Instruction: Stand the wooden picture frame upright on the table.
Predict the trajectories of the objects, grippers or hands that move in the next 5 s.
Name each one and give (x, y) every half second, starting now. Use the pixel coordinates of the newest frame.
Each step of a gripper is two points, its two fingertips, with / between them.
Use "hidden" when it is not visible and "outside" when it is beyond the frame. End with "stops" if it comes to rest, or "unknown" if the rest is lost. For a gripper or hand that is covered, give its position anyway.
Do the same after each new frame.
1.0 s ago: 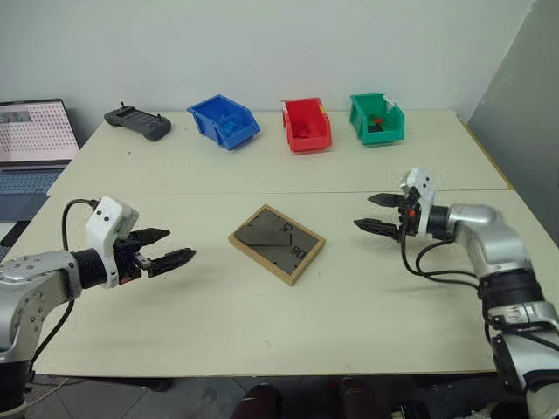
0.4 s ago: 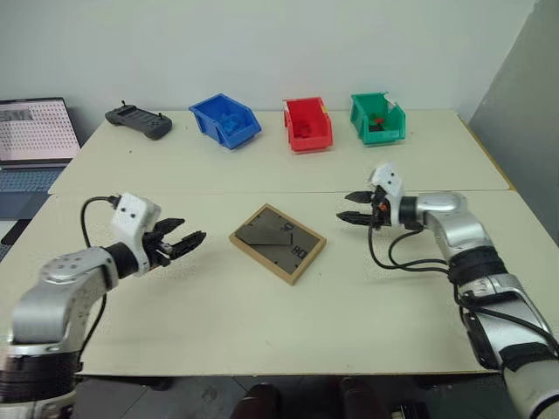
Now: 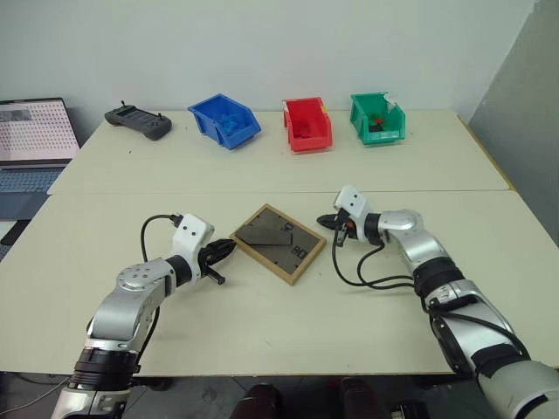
wooden picture frame: (277, 244) (281, 247) (283, 248) (283, 248) (261, 248) (265, 224) (266, 196) (268, 176) (274, 180) (280, 184) (282, 198)
left gripper: (233, 241)/(237, 244) (252, 230)/(254, 234) (219, 241)/(224, 246) (239, 264)/(245, 267) (270, 264)/(264, 271) (277, 248)/(272, 252) (279, 228)/(274, 230) (281, 215)/(277, 216) (286, 219)/(281, 221) (291, 223)/(286, 225) (290, 231)/(284, 235)
right gripper: (317, 218)/(316, 221) (312, 246)/(311, 249) (339, 226)/(338, 229) (321, 231)/(321, 234) (293, 244)/(292, 246) (288, 218)/(283, 226) (280, 185)/(270, 200) (269, 153)/(253, 178) (280, 163)/(270, 191) (292, 173)/(286, 203) (334, 163)/(327, 200)

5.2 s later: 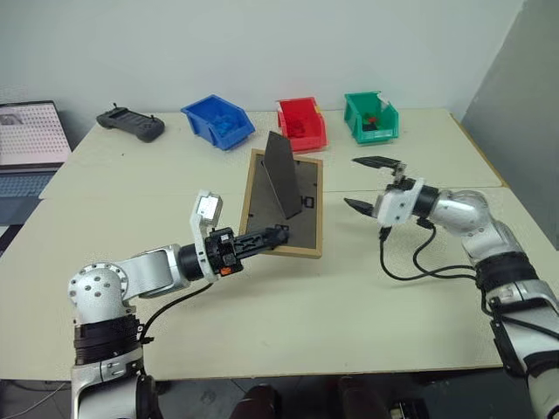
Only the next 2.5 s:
wooden picture frame: (283, 203) (289, 211) (293, 205) (303, 189) (293, 189) (282, 200)
left gripper: (289, 234)/(284, 239) (295, 238)/(289, 244) (287, 232)/(281, 239) (263, 216)/(257, 227) (246, 227)/(254, 239) (224, 233)/(249, 247)
right gripper: (351, 160)/(343, 199) (316, 173)/(316, 198) (311, 180)/(313, 195) (325, 171)/(323, 186) (317, 192)/(312, 211) (308, 220)/(302, 243)

